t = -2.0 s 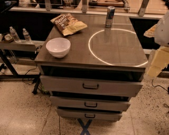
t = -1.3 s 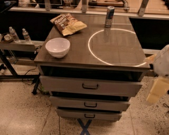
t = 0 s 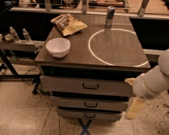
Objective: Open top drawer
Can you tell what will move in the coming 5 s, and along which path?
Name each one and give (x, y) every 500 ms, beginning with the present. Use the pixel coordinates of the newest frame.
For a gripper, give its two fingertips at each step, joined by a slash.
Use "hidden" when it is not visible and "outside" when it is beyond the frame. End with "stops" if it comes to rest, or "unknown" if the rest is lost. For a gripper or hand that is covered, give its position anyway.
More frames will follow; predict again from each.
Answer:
gray top drawer with black handle: (91, 82) (91, 82) (91, 82) (91, 82) (91, 82) (90, 84) (90, 87) (90, 89) (90, 89) stops
robot gripper with yellow fingers: (125, 80)/(128, 118) (118, 80)/(120, 116) (114, 76)/(115, 110) (110, 75)/(111, 107) (108, 77)/(108, 103) (107, 81)/(106, 100) (107, 87)/(107, 99) (106, 90)/(107, 99) (106, 89)/(107, 97) (108, 74)/(110, 101) (109, 74)/(111, 95)

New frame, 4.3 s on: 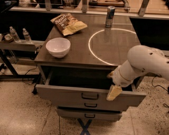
gray top drawer with black handle: (90, 88) (90, 88) (90, 88) (90, 88) (90, 89) (90, 90) (90, 93) (90, 97) (89, 99) (89, 102) (89, 104)
robot gripper with yellow fingers: (107, 76)/(109, 100) (109, 73)/(112, 99) (109, 76)/(110, 87) (108, 81)/(109, 88) (107, 86)/(108, 89) (107, 90)/(108, 91) (109, 93)/(110, 95) (111, 101)/(112, 103) (112, 106)/(113, 108) (113, 109)/(114, 111) (114, 112)/(115, 114)

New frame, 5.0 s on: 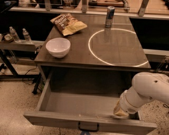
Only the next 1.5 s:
robot gripper with yellow fingers: (114, 112)/(115, 114) (112, 107)/(113, 109) (125, 96)/(126, 98) (137, 88)/(138, 91)

